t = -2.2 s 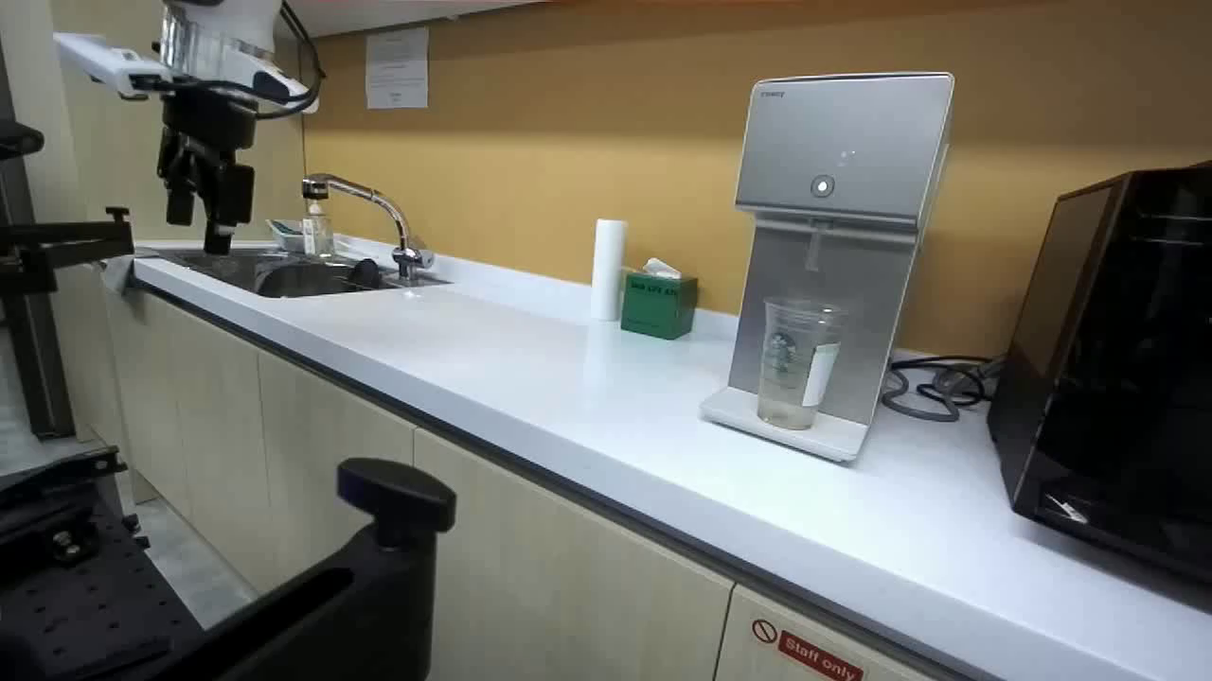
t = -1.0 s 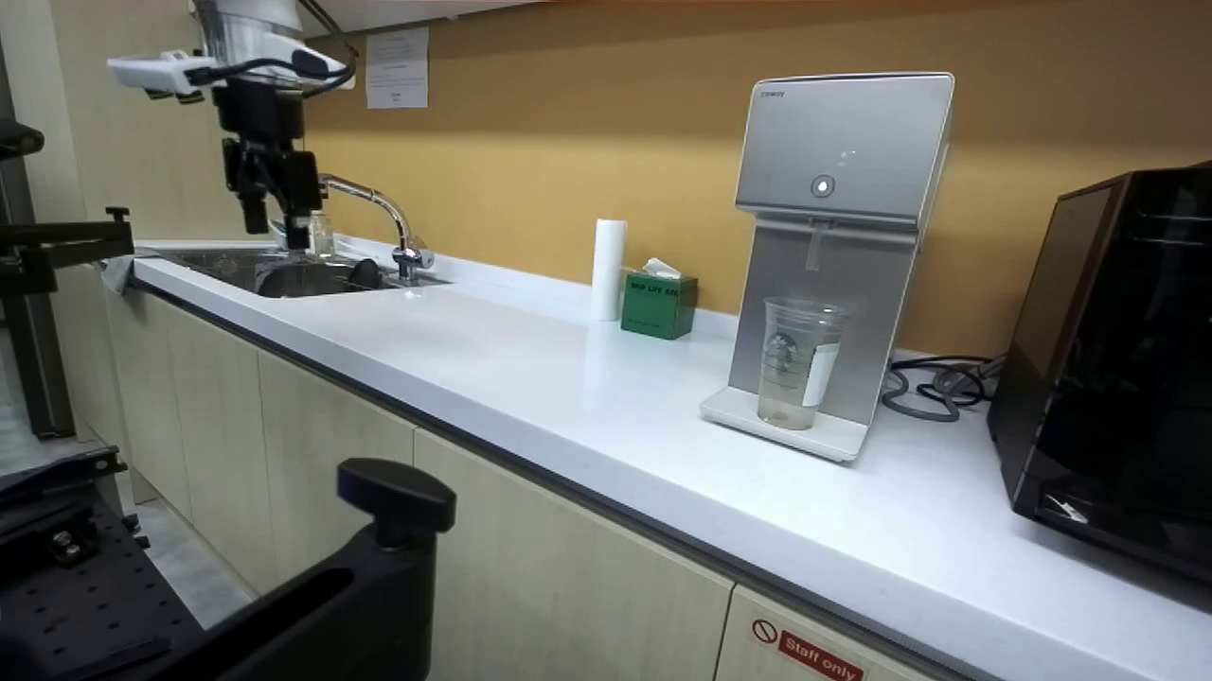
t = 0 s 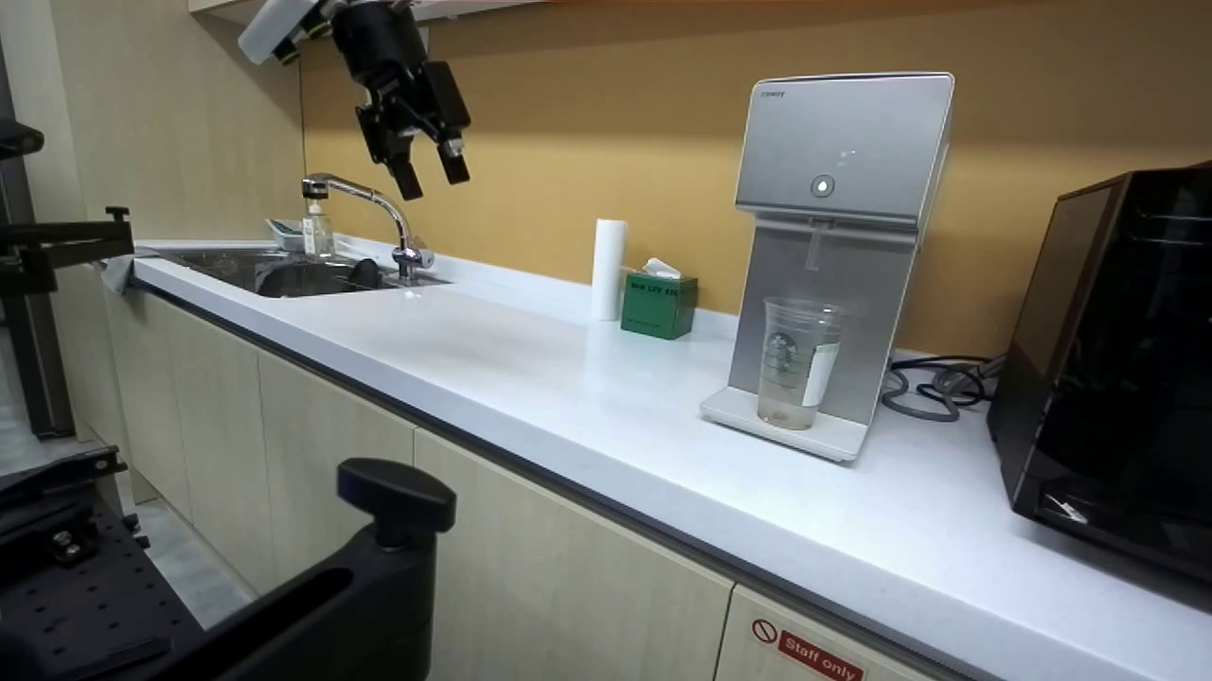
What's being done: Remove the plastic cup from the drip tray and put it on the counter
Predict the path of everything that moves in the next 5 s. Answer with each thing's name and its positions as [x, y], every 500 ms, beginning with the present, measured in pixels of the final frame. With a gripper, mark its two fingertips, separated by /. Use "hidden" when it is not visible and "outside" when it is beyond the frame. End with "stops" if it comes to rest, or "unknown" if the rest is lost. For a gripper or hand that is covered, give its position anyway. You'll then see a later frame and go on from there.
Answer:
gripper: [459, 181]/[416, 197] [500, 203]/[457, 215] [596, 189]/[523, 194] [613, 188]/[534, 192] [637, 222]/[553, 218] [703, 255]/[617, 251] [725, 254]/[641, 256] [743, 260]/[663, 273] [758, 263]/[674, 279] [747, 277]/[670, 294] [766, 286]/[692, 310]

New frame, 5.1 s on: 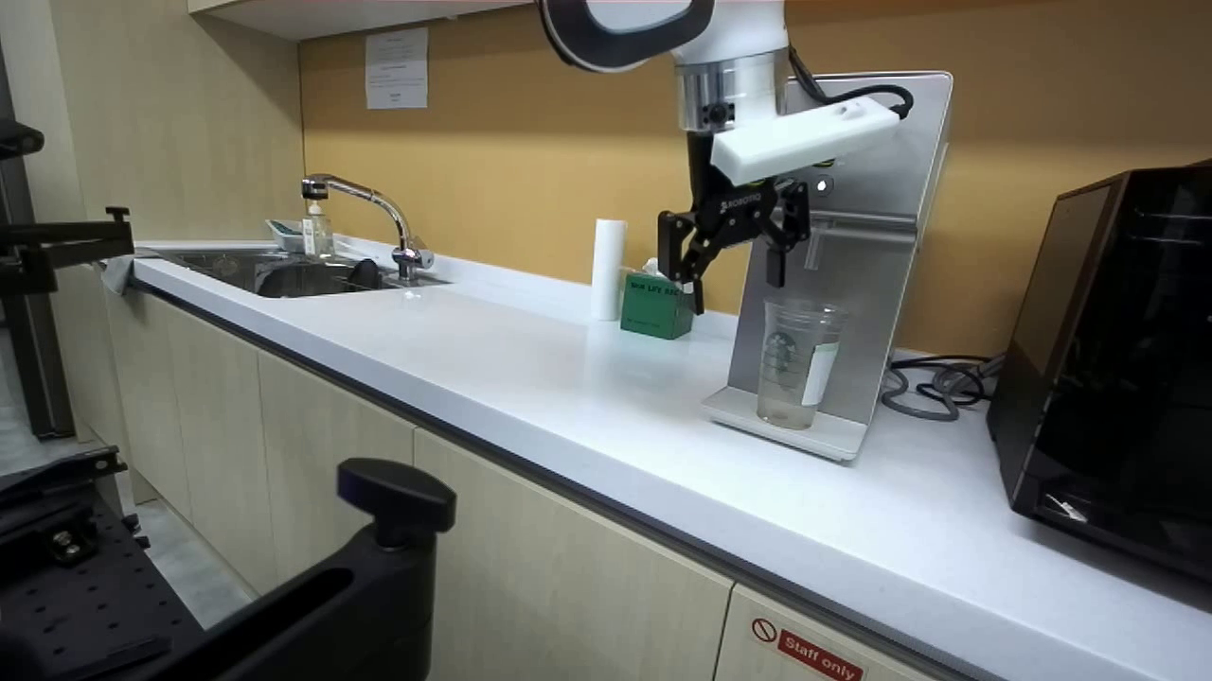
clear plastic cup: [797, 365] [797, 365] [797, 365] [798, 365] [800, 363] [802, 361] [785, 361] [741, 365] [696, 377] [674, 379] [672, 376]
gripper: [774, 288]/[701, 313] [790, 303]/[719, 333] [791, 307]/[720, 338] [798, 312]/[729, 347] [793, 322]/[731, 356] [785, 333]/[758, 350] [779, 349]/[776, 350] [730, 336]/[727, 337] [674, 333]/[671, 334] [654, 351]/[651, 352] [656, 349]/[635, 359]

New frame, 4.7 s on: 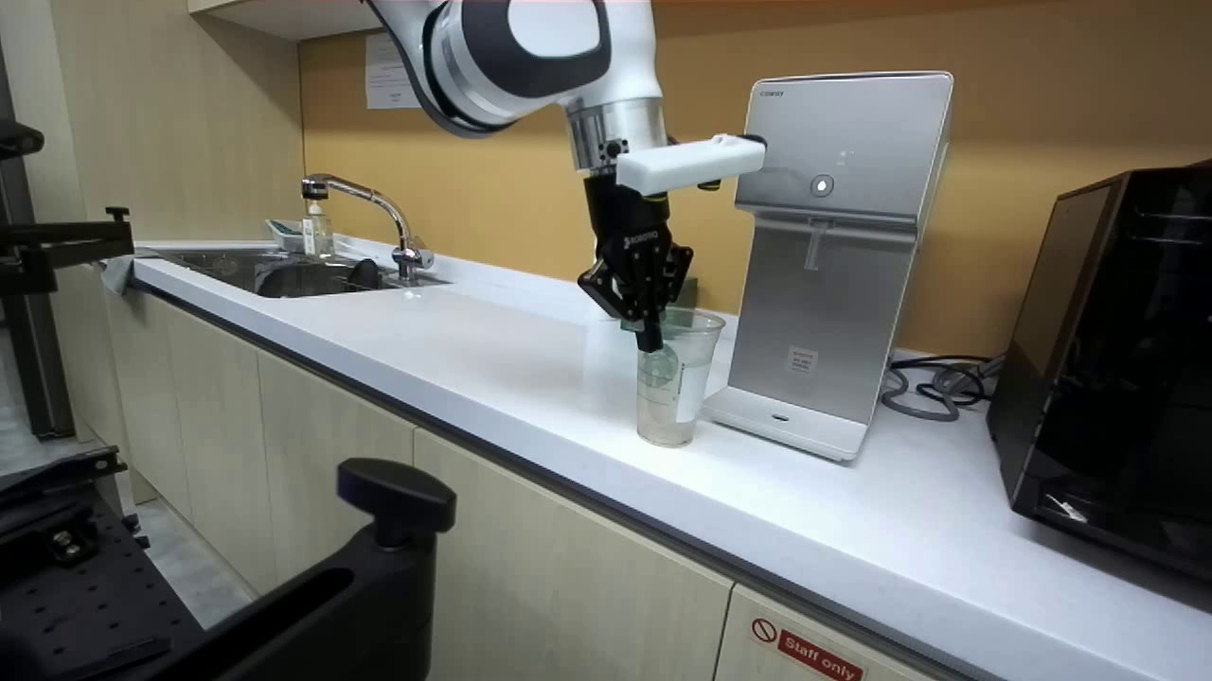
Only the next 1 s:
gripper: [654, 350]/[651, 352] [659, 344]/[626, 358] [662, 290]/[595, 312]

